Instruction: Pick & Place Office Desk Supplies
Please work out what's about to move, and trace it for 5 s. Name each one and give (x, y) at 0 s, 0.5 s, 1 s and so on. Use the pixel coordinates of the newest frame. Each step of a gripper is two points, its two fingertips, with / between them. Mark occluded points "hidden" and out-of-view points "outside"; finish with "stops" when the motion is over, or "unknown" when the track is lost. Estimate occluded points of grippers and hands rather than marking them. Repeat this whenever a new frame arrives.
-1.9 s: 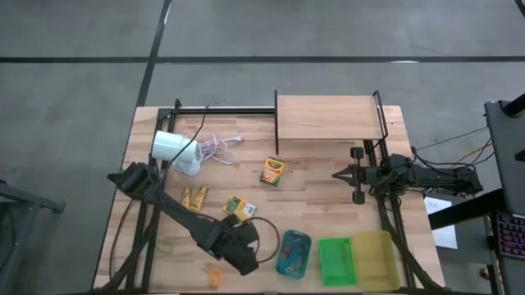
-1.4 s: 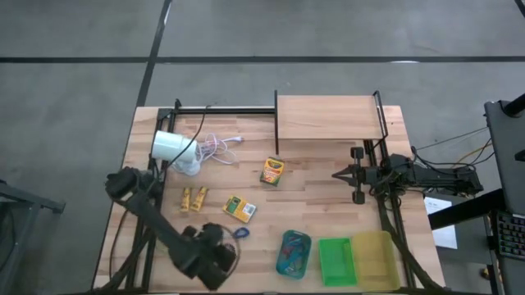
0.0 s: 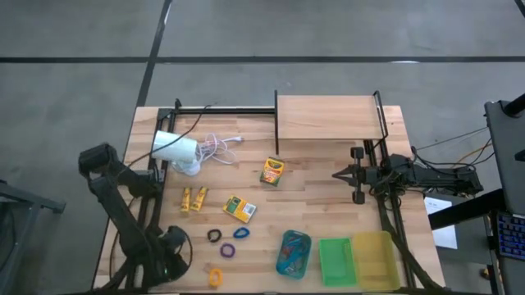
robot's left gripper: (171, 252)/(176, 260) (168, 249)/(173, 257) (169, 248)/(173, 256) (171, 251)/(174, 258) (167, 246)/(170, 254) (168, 246)/(171, 254) (173, 248)/(174, 252) (180, 255)/(180, 256) (187, 257)/(187, 258) (215, 241)/(215, 241) (251, 238)/(251, 238)

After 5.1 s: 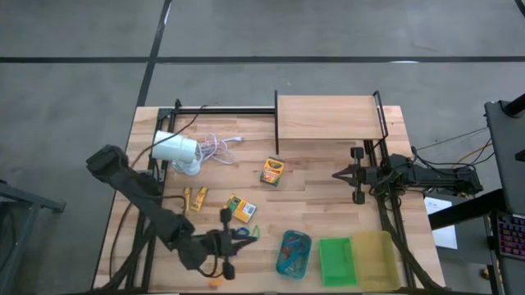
green rubber band: (255, 234) (270, 241) (285, 249) (294, 253) stops
robot's left gripper: (258, 239)/(258, 239) (283, 251)/(283, 251) (289, 260)/(289, 261) (295, 254)/(294, 255) (292, 249)/(291, 250) (293, 245)/(290, 255) (293, 243)/(289, 256) (286, 241)/(284, 254) (267, 240)/(269, 254) (252, 241)/(256, 254) (257, 221)/(260, 234)

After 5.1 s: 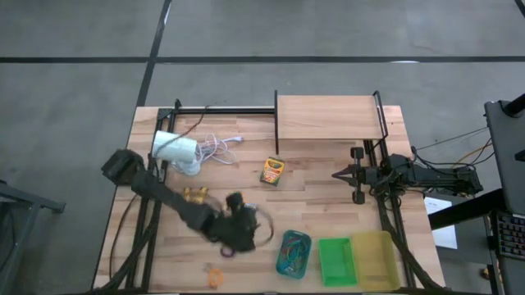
robot's left gripper: (257, 209)/(261, 222) (261, 176)/(264, 187) (261, 176)/(264, 187) (260, 185)/(263, 196) (259, 191)/(262, 204) (256, 195)/(259, 208) (223, 181)/(230, 190) (195, 188)/(205, 192) (194, 192)/(205, 196) (196, 193)/(206, 197) (196, 196)/(206, 200)

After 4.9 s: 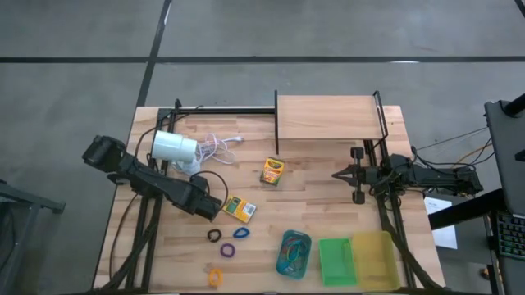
yellow glue stick: hidden hidden hidden (259, 193) (272, 204) (290, 219) (306, 226) (318, 234) (318, 236) (320, 222) (327, 220)
robot's left gripper: (197, 196)/(207, 200) (199, 197)/(205, 200) (205, 199)/(210, 202) (245, 183)/(249, 188) (276, 206)/(275, 213) (294, 218)/(290, 225) (311, 226)/(308, 232) (323, 234)/(318, 240) (322, 239)/(318, 245) (324, 221)/(321, 227) (330, 219)/(326, 224)

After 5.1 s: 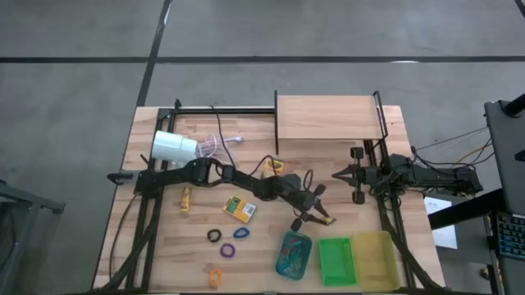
yellow glue stick: (328, 220) (333, 232) (336, 242) (334, 247) (331, 250) (330, 250) (332, 249) (333, 247) (333, 248) stops
robot's left gripper: (330, 220)/(327, 225) (337, 229)/(333, 234) (339, 244)/(335, 250) (335, 246)/(331, 251) (334, 251)/(329, 256) (336, 249)/(331, 254) (336, 249)/(332, 254) (336, 246)/(332, 252) stops

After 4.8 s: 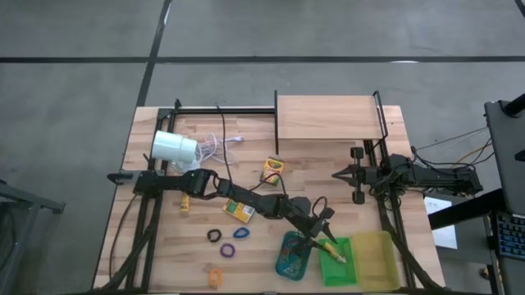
yellow glue stick: (185, 201) (185, 201) (185, 201) (185, 201) hidden hidden hidden hidden hidden hidden (244, 184)
robot's left gripper: (337, 245)/(330, 254) (336, 235)/(331, 244) (320, 209)/(319, 219) (297, 193)/(299, 203) (226, 190)/(231, 198) (182, 196)/(191, 198) (179, 201)/(189, 201) (183, 202)/(191, 203) (185, 203)/(191, 204) (197, 202)/(203, 204) (246, 183)/(249, 190)

